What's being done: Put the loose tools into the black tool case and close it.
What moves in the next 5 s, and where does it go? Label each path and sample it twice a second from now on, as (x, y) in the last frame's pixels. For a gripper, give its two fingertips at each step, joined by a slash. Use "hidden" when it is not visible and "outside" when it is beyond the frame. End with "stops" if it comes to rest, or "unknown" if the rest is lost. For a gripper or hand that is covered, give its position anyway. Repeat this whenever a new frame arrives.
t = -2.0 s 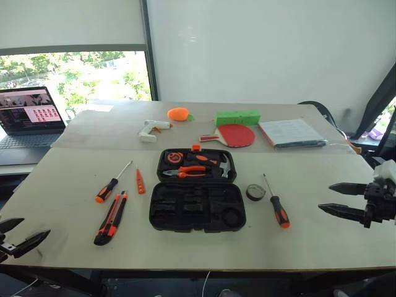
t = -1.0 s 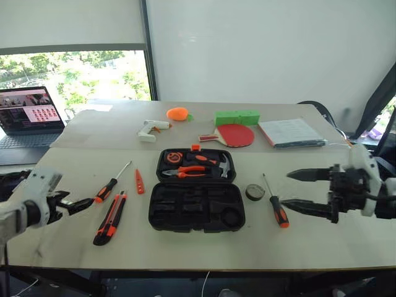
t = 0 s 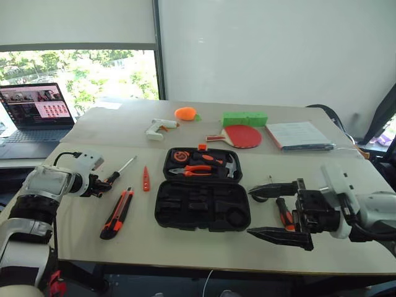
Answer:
black and orange screwdriver: (115, 176) (150, 129) (184, 155) (193, 175) (198, 186) stops
black and orange screwdriver: (282, 206) (288, 208) (288, 208) stops
orange voltage tester pen: (146, 179) (152, 177) (152, 177) (152, 177) (152, 177) (153, 177) (154, 178) (155, 179) (153, 178) stops
black and orange utility knife: (117, 214) (123, 210) stops
left gripper: (104, 183)/(111, 187) (137, 132)/(142, 142) (169, 155)/(172, 164) (179, 173)/(180, 182) (190, 181)/(188, 190) (195, 181)/(193, 185) (197, 183)/(195, 186) (207, 183)/(205, 186) (208, 165)/(206, 173) (202, 143)/(200, 164) (202, 146)/(200, 172)
right gripper: (247, 192)/(246, 230) (256, 197)/(253, 232) (263, 194)/(257, 226) (272, 192)/(261, 221) (277, 190)/(263, 217) (276, 190)/(262, 216) (275, 192)/(260, 217) (278, 193)/(262, 217) (302, 203)/(283, 221) (351, 227)/(323, 234) (310, 208)/(289, 212)

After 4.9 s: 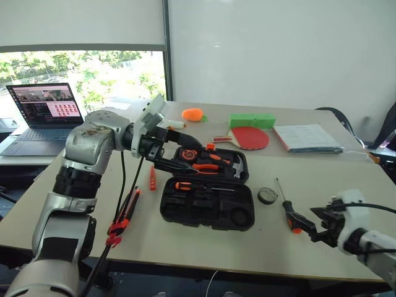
black and orange screwdriver: (289, 208) (298, 201) (298, 180) (233, 185) (225, 192) (223, 192) (220, 193) (219, 194) (218, 194) stops
left gripper: (203, 147)/(200, 172) (198, 144)/(196, 170) (189, 143)/(189, 168) (156, 158)/(156, 183) (151, 160)/(152, 186) (155, 157)/(156, 182) (155, 155)/(157, 181) (155, 155)/(157, 180) (155, 154)/(158, 179) (147, 159)/(153, 182) (119, 174)/(130, 194)
right gripper: (310, 209)/(287, 213) (311, 205)/(295, 208) (307, 185)/(296, 188) (242, 182)/(239, 190) (235, 187)/(235, 197) (231, 187)/(232, 197) (227, 174)/(224, 190) (222, 182)/(219, 188) (218, 188)/(216, 192) (217, 181)/(215, 184) (220, 177)/(219, 180)

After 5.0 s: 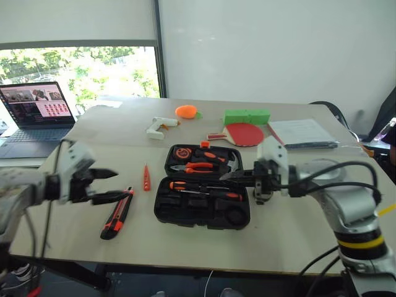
orange voltage tester pen: (147, 178) (151, 177) (149, 178) (150, 176) (151, 176) (150, 171) (165, 159) (176, 173) (183, 188) (185, 194) (186, 195)
left gripper: (119, 174)/(130, 194) (79, 185)/(100, 196) (132, 152)/(148, 162) (146, 166)/(163, 176) (149, 172)/(157, 174) (149, 168)/(155, 170) (164, 156)/(168, 161) (175, 170)/(176, 177) (182, 185)/(181, 192) (184, 190)/(183, 196) (184, 186)/(182, 193)
right gripper: (220, 177)/(219, 180) (228, 159)/(221, 184) (225, 157)/(216, 186) (222, 163)/(210, 193) (224, 160)/(212, 192) (228, 172)/(218, 203) (234, 185)/(225, 214) (236, 187)/(226, 217) (236, 188)/(225, 217) stops

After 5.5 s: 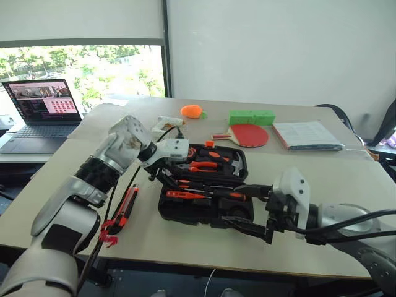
left gripper: (183, 183)/(181, 191) (184, 188)/(182, 192) (186, 191)/(184, 194) (185, 191)/(183, 195) (182, 190)/(180, 193) (181, 189)/(179, 192) (181, 192)/(179, 195) (181, 192)/(179, 195) (181, 192)/(179, 196) (180, 193)/(178, 197) (179, 195)/(177, 198)

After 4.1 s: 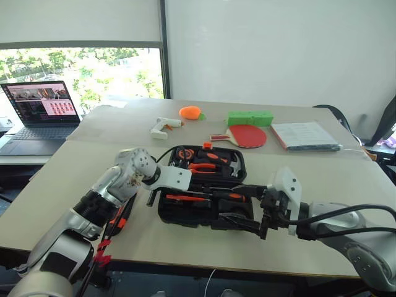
black and orange screwdriver: (196, 187) (195, 188) (195, 189) (194, 189) (196, 192) (197, 192) (197, 194) stops
black and orange screwdriver: (218, 195) (218, 195) (218, 196) (217, 197) (219, 199) (220, 199) (220, 201) stops
orange voltage tester pen: (186, 198) (186, 199) (186, 200) (185, 202) (187, 204) (188, 204) (189, 207) (189, 210) stops
black tool case: (206, 187) (206, 188) (206, 189) (204, 189) (206, 191) (207, 191) (208, 193) stops
left gripper: (181, 192)/(179, 196) (180, 194)/(178, 197) (179, 195)/(177, 198) (176, 197)/(174, 200) (179, 197)/(178, 200) (186, 198)/(184, 201) (185, 201)/(184, 204) (184, 205)/(182, 208) (194, 204)/(192, 207) (196, 212)/(194, 215) (195, 210)/(193, 213)
right gripper: (231, 189)/(218, 214) (231, 189)/(218, 214) (231, 189)/(218, 214) (230, 189)/(217, 213) (227, 191)/(216, 216) (226, 191)/(215, 215) (227, 192)/(216, 217) (228, 194)/(216, 218) stops

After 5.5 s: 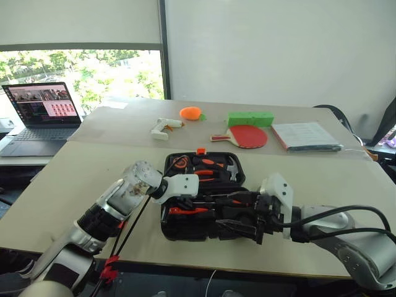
black and orange utility knife: (121, 212) (123, 211) (123, 211) (122, 211) (122, 211) (122, 210) (124, 210) (121, 211) (124, 197) (151, 185) (205, 209)
left gripper: (193, 207)/(191, 210) (191, 212)/(189, 215) (189, 208)/(187, 211) (190, 207)/(188, 210) (163, 202)/(163, 206) (135, 197)/(137, 202) (123, 196)/(132, 203) (126, 198)/(139, 206) (130, 187)/(137, 192) (155, 177)/(160, 185) (208, 204)/(212, 213)
right gripper: (227, 196)/(215, 221) (227, 196)/(215, 221) (226, 196)/(215, 222) (226, 197)/(215, 222) (223, 194)/(215, 223) (219, 192)/(214, 224) (212, 195)/(208, 228) (210, 196)/(205, 229) (214, 197)/(208, 229) (222, 202)/(216, 236) (236, 212)/(230, 246)

